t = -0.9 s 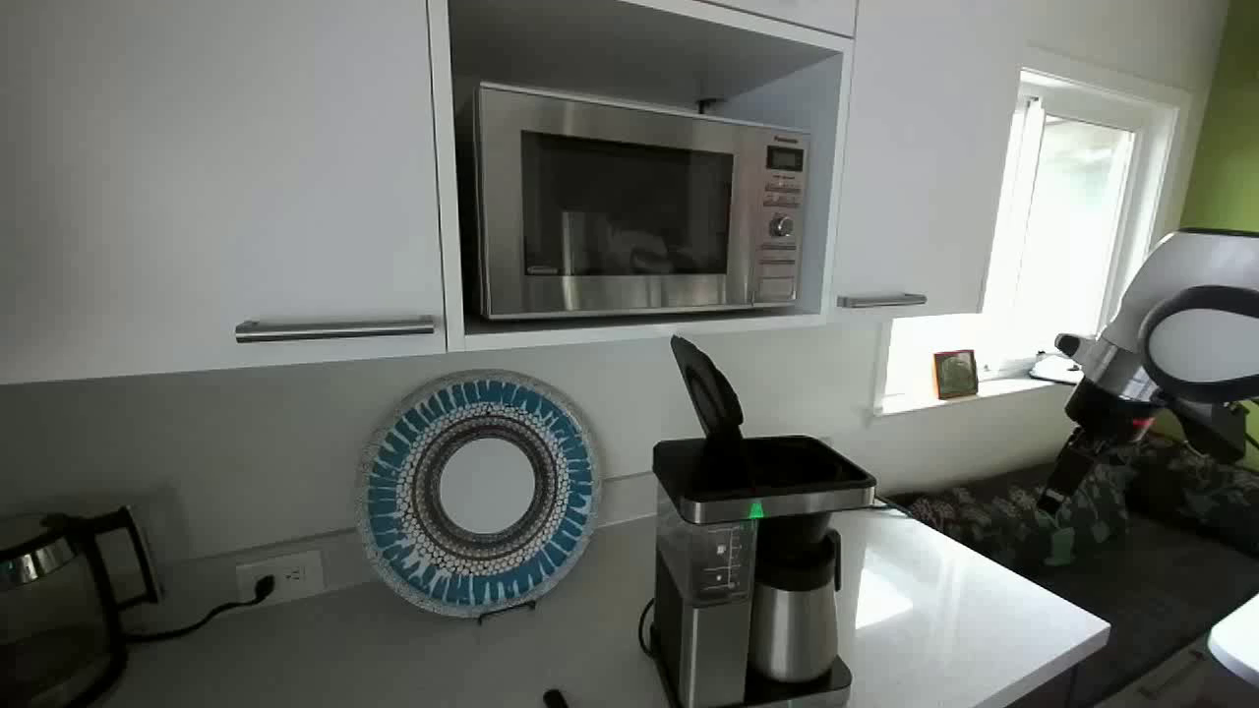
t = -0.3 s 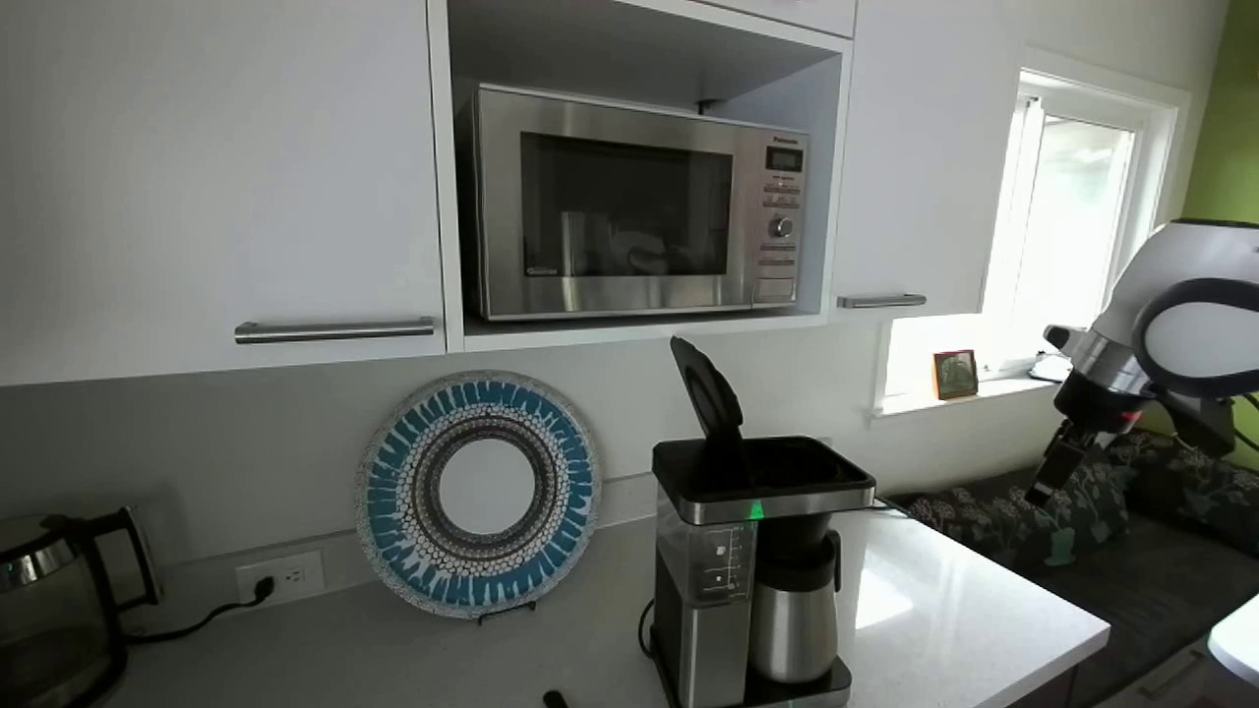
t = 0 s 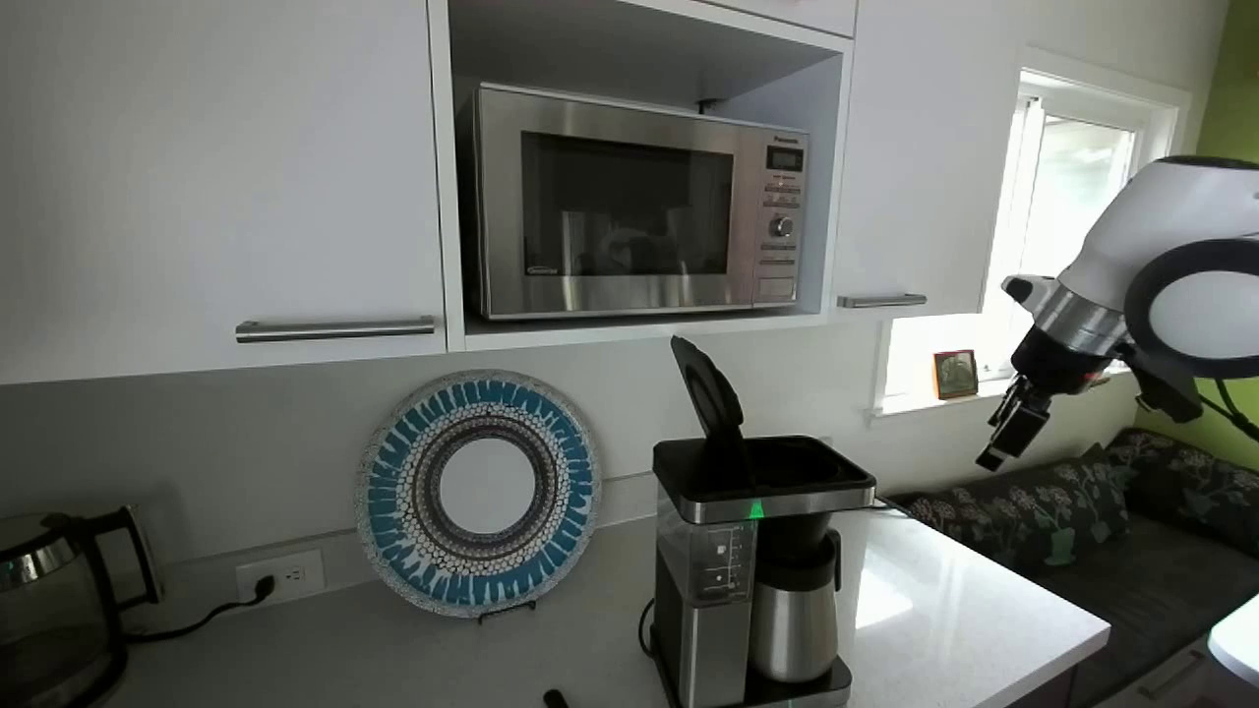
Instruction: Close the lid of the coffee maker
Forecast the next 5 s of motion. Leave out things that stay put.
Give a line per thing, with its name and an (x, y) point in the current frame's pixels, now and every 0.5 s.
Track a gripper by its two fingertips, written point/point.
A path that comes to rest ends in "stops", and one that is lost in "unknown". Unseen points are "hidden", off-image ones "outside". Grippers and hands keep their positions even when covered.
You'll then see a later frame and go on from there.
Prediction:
black coffee maker lid: (710, 401) (710, 401) (710, 401) (710, 401) (710, 401) (710, 401) (710, 401) (710, 401) (714, 400) (732, 400) (765, 431)
gripper: (995, 428)/(986, 466) (908, 374)/(902, 429) (880, 370)/(876, 429) (867, 369)/(860, 429) (825, 367)/(801, 428) (808, 351)/(771, 411) (788, 357)/(742, 412) (762, 356)/(710, 405) (756, 343)/(703, 389) (778, 325)/(728, 370) (808, 295)/(763, 342)

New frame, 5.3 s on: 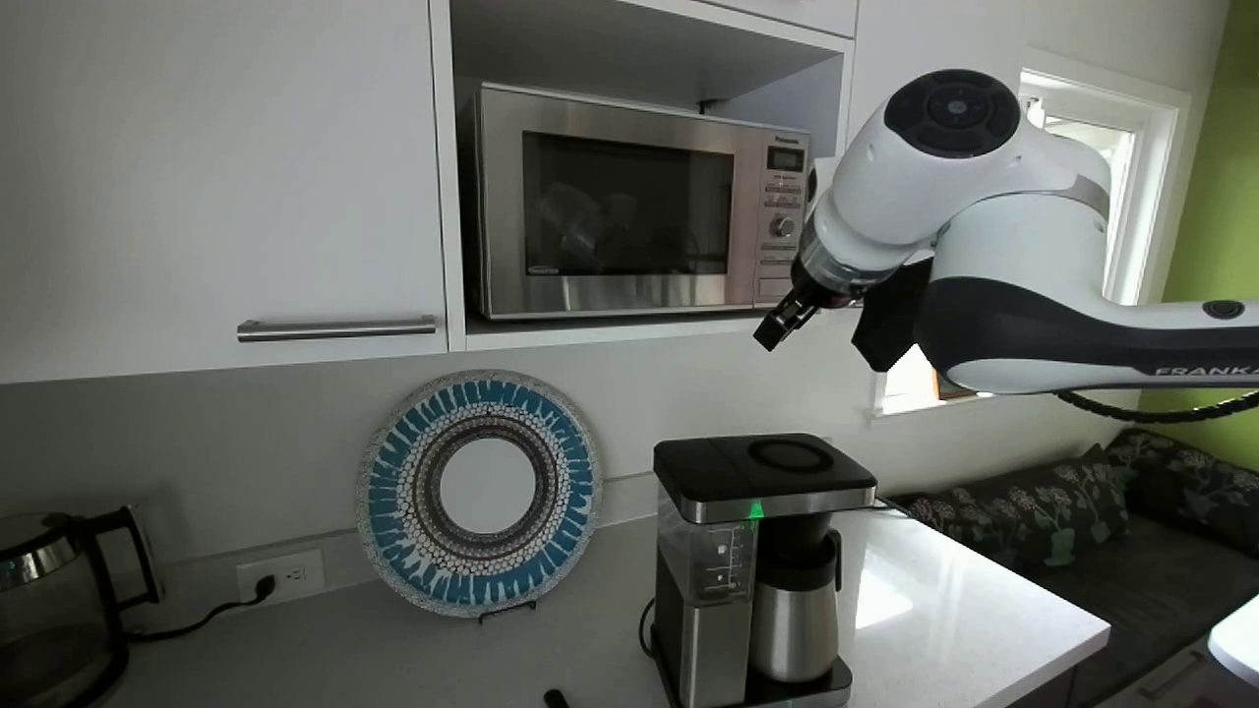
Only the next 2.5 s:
gripper: (818, 292)/(771, 336) (822, 316)/(775, 344) (858, 341)/(813, 363) (890, 340)/(846, 362) (901, 338)/(856, 361) (901, 338)/(857, 361)

